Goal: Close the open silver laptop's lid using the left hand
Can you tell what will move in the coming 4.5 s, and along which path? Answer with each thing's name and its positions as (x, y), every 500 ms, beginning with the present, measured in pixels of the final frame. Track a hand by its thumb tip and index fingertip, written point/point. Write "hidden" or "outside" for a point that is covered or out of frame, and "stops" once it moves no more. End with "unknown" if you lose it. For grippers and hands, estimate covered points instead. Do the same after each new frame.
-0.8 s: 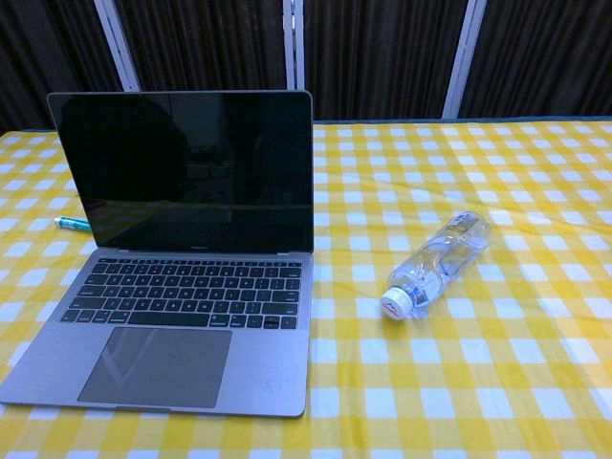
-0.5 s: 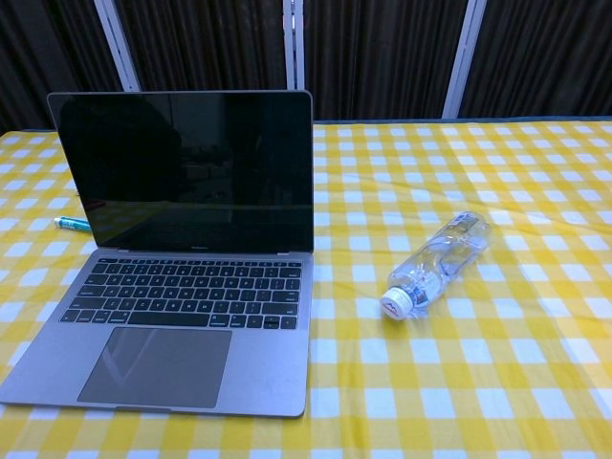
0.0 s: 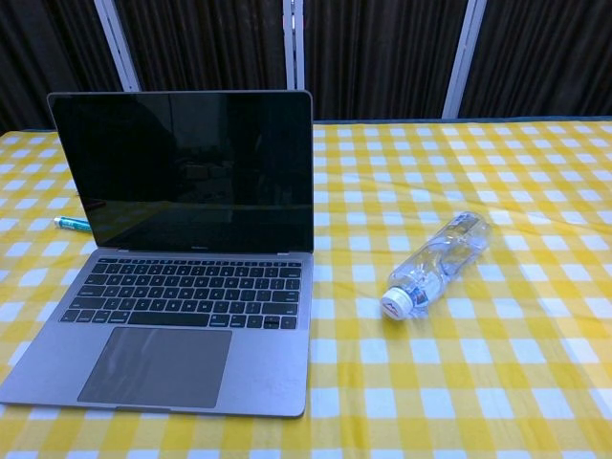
silver laptop: (178, 255) (178, 255) (177, 256) (175, 260) (171, 281) (167, 312) (165, 334) (169, 336) (174, 337) (175, 337)
left robot hand: outside (97, 83)/(153, 66) (94, 81)/(152, 84) (81, 88)/(139, 104) (59, 125)/(125, 148) (53, 178)/(122, 207) (61, 231)/(128, 262) (83, 281)/(143, 310) (70, 274)/(128, 279) (10, 157)/(78, 99)

